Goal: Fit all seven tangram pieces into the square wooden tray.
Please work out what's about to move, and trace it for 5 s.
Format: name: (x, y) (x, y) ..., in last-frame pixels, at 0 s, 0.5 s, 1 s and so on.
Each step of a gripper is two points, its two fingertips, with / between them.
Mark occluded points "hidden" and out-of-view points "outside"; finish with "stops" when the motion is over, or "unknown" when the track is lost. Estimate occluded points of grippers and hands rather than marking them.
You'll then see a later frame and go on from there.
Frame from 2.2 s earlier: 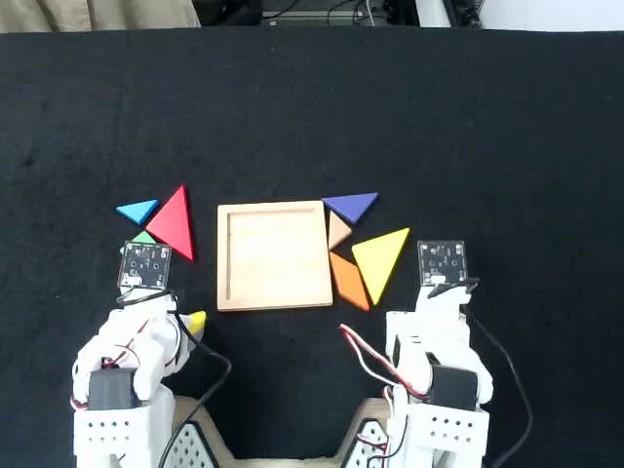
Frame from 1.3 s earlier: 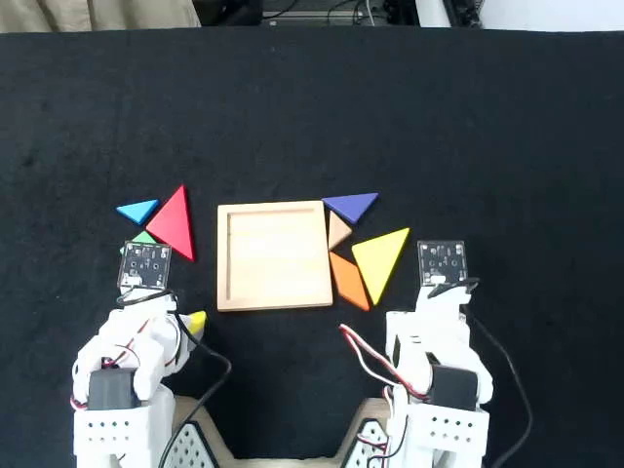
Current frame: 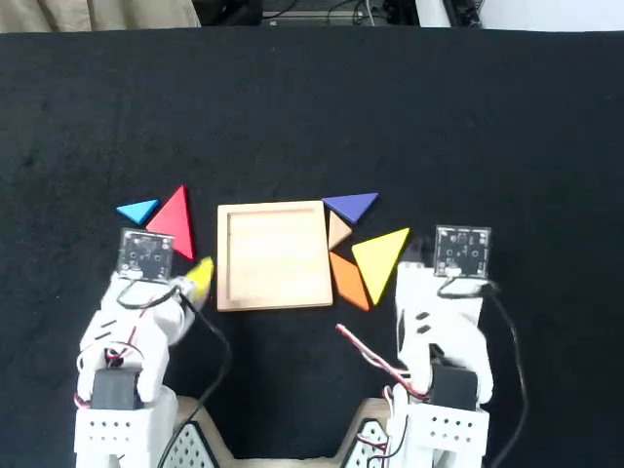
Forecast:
left gripper: (205, 257)/(211, 258) (154, 253)/(160, 253) (160, 251)/(181, 250) (165, 250)/(202, 247) (165, 255)/(212, 253) (156, 255)/(208, 253) (132, 219)/(182, 209) (146, 231)/(215, 214) (145, 231)/(209, 216) (143, 231)/(202, 219) (143, 231)/(199, 220)
right gripper: (416, 236)/(423, 236) (380, 200)/(387, 200) (379, 201)/(398, 197) (377, 202)/(408, 195) (376, 205)/(412, 197) (375, 208)/(410, 201) (374, 213)/(410, 204) (392, 215)/(428, 213) (389, 216)/(425, 213) stops

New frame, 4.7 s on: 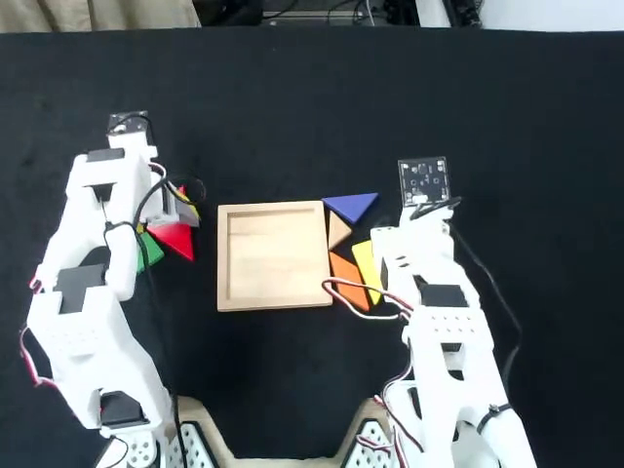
large red triangle: (175, 224) (175, 224) (176, 224) (177, 224) (179, 224) (185, 224) (192, 223) (197, 224) (253, 259) (276, 274) (275, 284)
left gripper: (142, 231)/(199, 220) (143, 231)/(199, 220) (145, 231)/(199, 220) (147, 231)/(200, 220) (149, 230)/(201, 219) (155, 230)/(206, 220) (165, 226)/(214, 221) (180, 215)/(217, 233) (246, 235)/(265, 274) (272, 245)/(284, 293) (270, 250)/(284, 294)
right gripper: (384, 217)/(420, 214) (384, 216)/(420, 212) (383, 214)/(419, 210) (378, 214)/(414, 209) (374, 214)/(410, 209) (374, 214)/(410, 209) (374, 214)/(410, 209) (385, 212)/(421, 208) (439, 203)/(472, 206) (460, 199)/(492, 206) (460, 199)/(492, 206)

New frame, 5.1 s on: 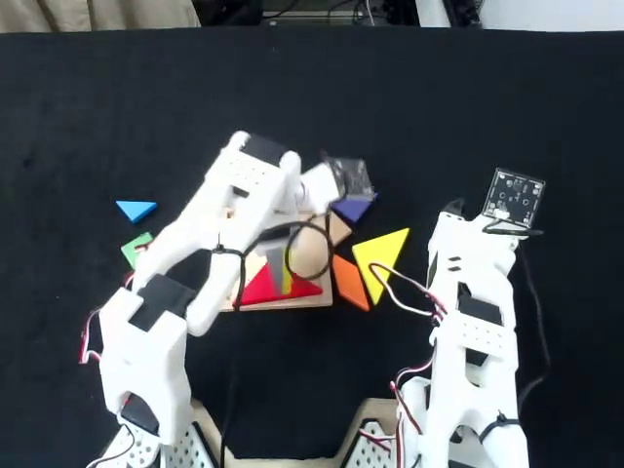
left gripper: (270, 251)/(284, 293) (273, 254)/(286, 297) (270, 246)/(283, 287) (246, 218)/(255, 225) (263, 231)/(272, 237) (274, 241)/(282, 245) (287, 191)/(295, 195) (219, 169)/(227, 172) (160, 180)/(168, 180) (165, 217)/(171, 216) (167, 218)/(173, 217)
right gripper: (460, 199)/(492, 206) (460, 199)/(492, 206) (460, 199)/(492, 206) (460, 199)/(492, 206) (460, 199)/(492, 206) (460, 199)/(492, 206) (460, 199)/(492, 206) (445, 202)/(479, 206) (445, 202)/(479, 206) (431, 203)/(466, 205) (430, 206)/(465, 208)

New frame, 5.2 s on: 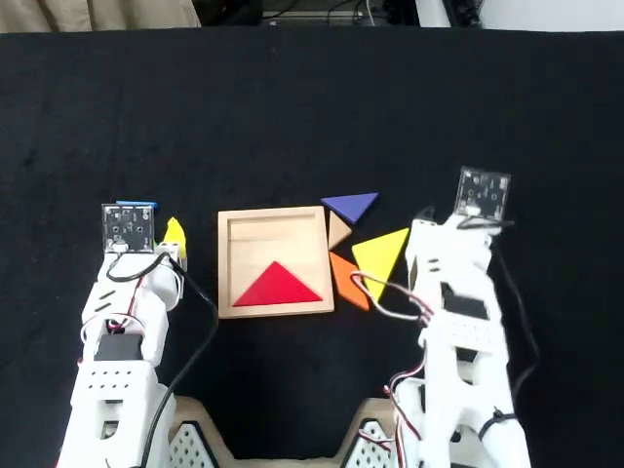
large yellow triangle: (379, 259) (379, 259) (379, 259) (379, 259) (379, 259) (379, 259) (384, 267) (391, 280) (396, 288) stops
left gripper: (168, 218)/(174, 217) (167, 218)/(173, 217) (156, 219)/(162, 217) (140, 219)/(146, 217) stops
right gripper: (430, 207)/(465, 209) (418, 254)/(453, 249) (411, 279)/(444, 264) (396, 265)/(427, 246) (386, 249)/(416, 229) (389, 240)/(419, 222) (399, 238)/(430, 220) (417, 234)/(447, 215) (418, 236)/(449, 217) (395, 248)/(427, 228) (401, 262)/(433, 238)

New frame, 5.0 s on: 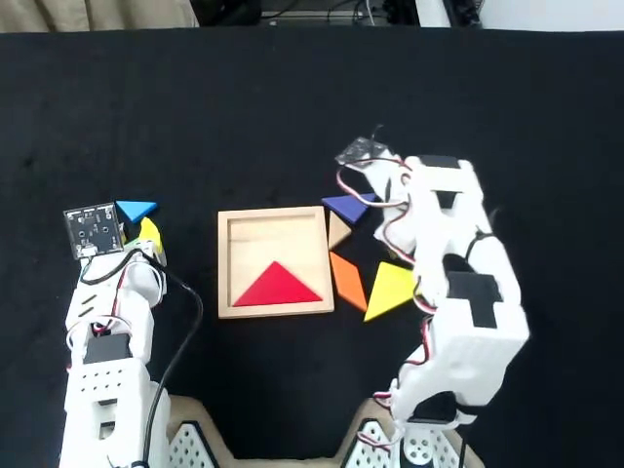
large yellow triangle: (396, 288) (397, 292) (398, 295) (398, 295) (398, 295) hidden (426, 286) stops
right gripper: (401, 262)/(433, 238) (432, 284)/(461, 258) (423, 304)/(450, 272) (397, 313)/(419, 273) (393, 313)/(412, 269) (396, 308)/(418, 262) (402, 297)/(427, 254) (406, 285)/(436, 247) (409, 273)/(446, 240) (409, 280)/(450, 250) (409, 291)/(453, 263)

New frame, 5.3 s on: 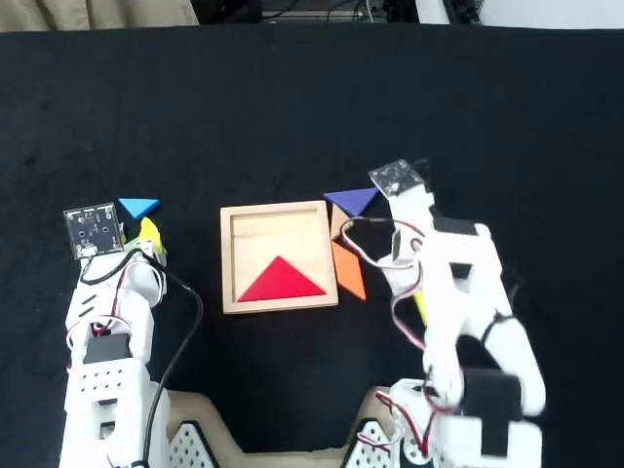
large yellow triangle: (430, 287) (432, 287) (441, 283) (441, 283) (440, 283) (437, 282) (431, 281) (427, 280) (420, 273) (410, 264) (402, 256)
right gripper: (409, 297)/(454, 271) (407, 277)/(451, 254) (418, 279)/(462, 257) (409, 291)/(453, 267) (417, 292)/(466, 279) (415, 291)/(463, 277) (411, 288)/(459, 275) (408, 284)/(454, 273) (401, 279)/(447, 268) (391, 271)/(437, 260) (382, 265)/(429, 254)

